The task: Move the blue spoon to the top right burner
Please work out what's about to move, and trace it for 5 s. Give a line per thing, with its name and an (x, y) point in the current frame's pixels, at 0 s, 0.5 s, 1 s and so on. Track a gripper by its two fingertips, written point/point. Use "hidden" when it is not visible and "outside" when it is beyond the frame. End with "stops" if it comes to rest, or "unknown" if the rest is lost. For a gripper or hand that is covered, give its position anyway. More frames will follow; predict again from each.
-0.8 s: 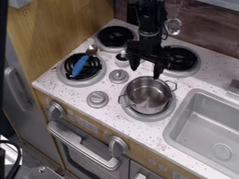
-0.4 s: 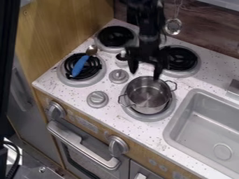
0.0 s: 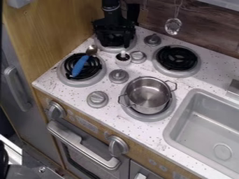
blue-handled spoon: (84, 61) (84, 61) (81, 60) (76, 59) (99, 54) (129, 49) (159, 49) (174, 53) (180, 59) stops
black robot gripper: (105, 46)/(127, 48) (79, 51)/(100, 53) (67, 61)/(89, 62) (66, 67)/(81, 68) (92, 60)/(103, 62) (123, 53)/(133, 56) (151, 53)/(161, 57) (166, 58)/(176, 62) (174, 63)/(184, 68) (166, 62)/(177, 68) (149, 61)/(165, 69)

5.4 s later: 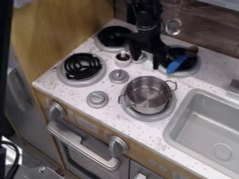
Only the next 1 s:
black robot gripper: (136, 61)/(155, 69) (130, 60)/(151, 69) (131, 60)/(153, 70)

